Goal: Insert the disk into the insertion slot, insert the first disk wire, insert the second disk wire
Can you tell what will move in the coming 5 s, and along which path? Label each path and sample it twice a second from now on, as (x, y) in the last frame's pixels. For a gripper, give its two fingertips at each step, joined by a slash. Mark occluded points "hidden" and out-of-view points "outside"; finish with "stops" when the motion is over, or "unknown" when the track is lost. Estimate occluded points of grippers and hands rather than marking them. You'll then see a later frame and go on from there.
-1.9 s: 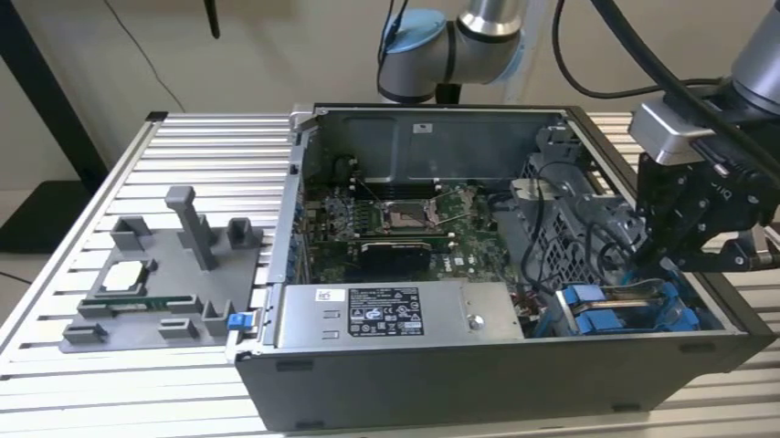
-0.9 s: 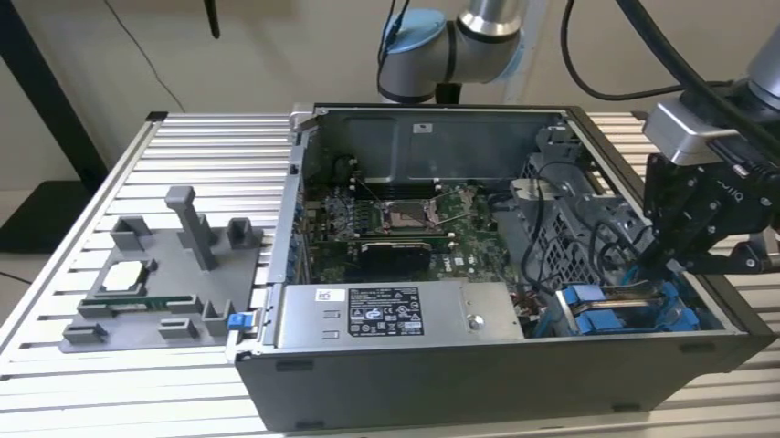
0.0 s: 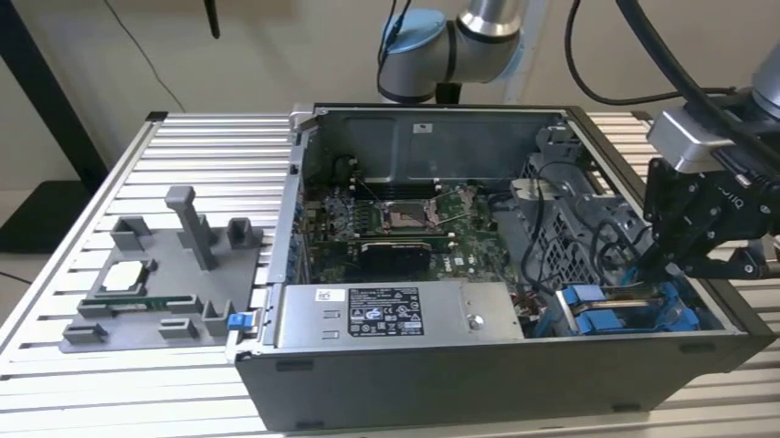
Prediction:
gripper: (651, 272)/(651, 272) (650, 275)/(650, 275) (648, 278)/(648, 278) (647, 279)/(647, 279) (645, 279)/(645, 279) (645, 280)/(645, 280) (643, 282)/(643, 282) (641, 286)/(641, 286) (633, 237)/(677, 311) (639, 228)/(686, 303) (645, 219)/(693, 295)

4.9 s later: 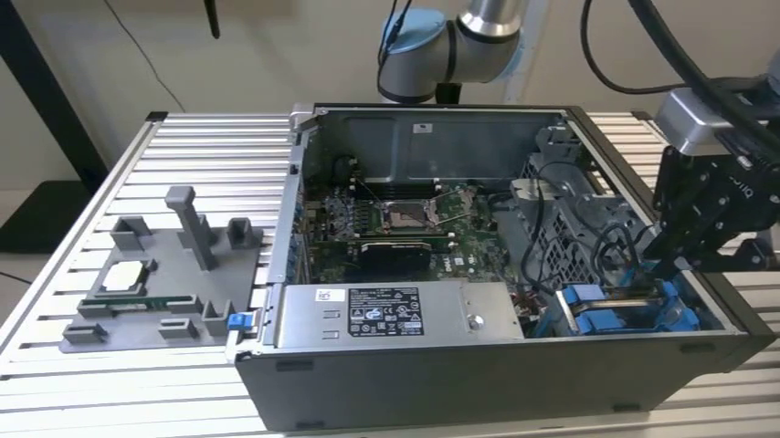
gripper: (644, 221)/(692, 296) (649, 213)/(700, 288) (655, 205)/(706, 281) (655, 205)/(707, 281) (656, 205)/(708, 281) (659, 205)/(712, 281) (664, 205)/(718, 280) (668, 204)/(722, 280) stops

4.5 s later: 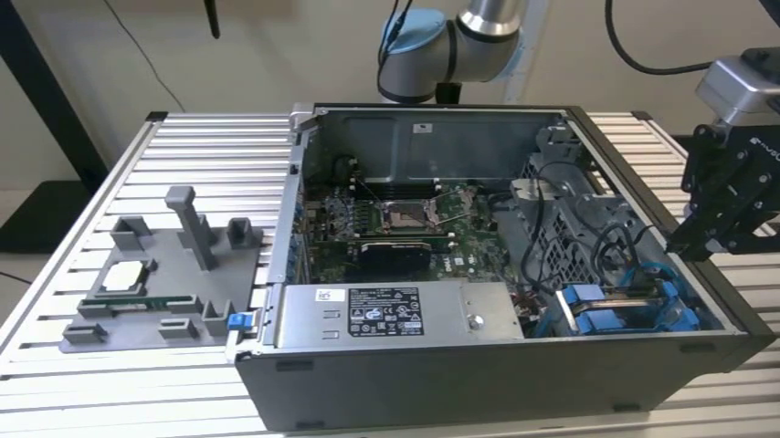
gripper: (671, 204)/(725, 279) (671, 204)/(725, 279) (671, 204)/(725, 279) (669, 201)/(721, 276) (665, 196)/(712, 272) (663, 196)/(709, 272) (661, 195)/(705, 271) (659, 195)/(702, 272) (658, 195)/(699, 272) stops

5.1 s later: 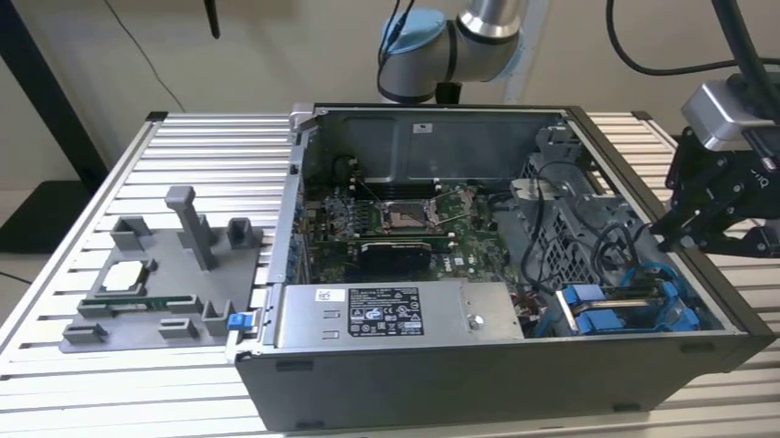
gripper: (655, 195)/(693, 272) (654, 192)/(690, 269) (657, 191)/(694, 269) (660, 192)/(696, 271) (660, 197)/(697, 276) (662, 214)/(683, 262) (666, 240)/(666, 240) stops

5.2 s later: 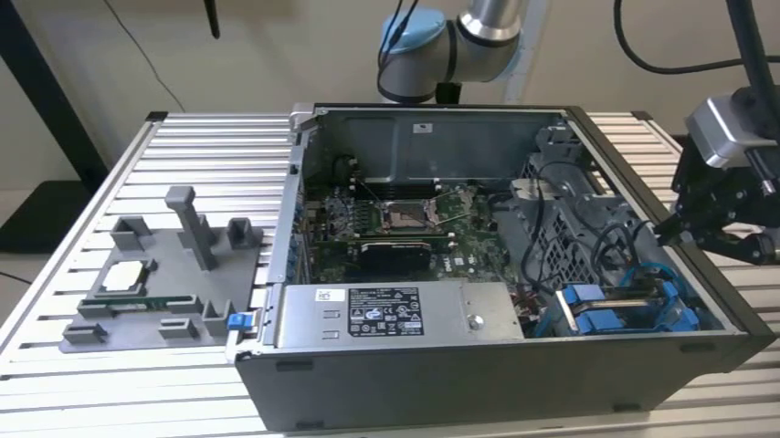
black disk cable: (622, 245) (618, 241) (613, 238) (607, 237) (600, 239) (596, 241) (598, 245) (599, 248) stops
gripper: (666, 234)/(666, 234) (658, 229)/(658, 229) (646, 224)/(646, 224) (631, 221)/(631, 221) (610, 223)/(610, 223) (605, 227)/(605, 227) (607, 236)/(607, 236) (611, 245)/(611, 245) (612, 248)/(612, 248) stops

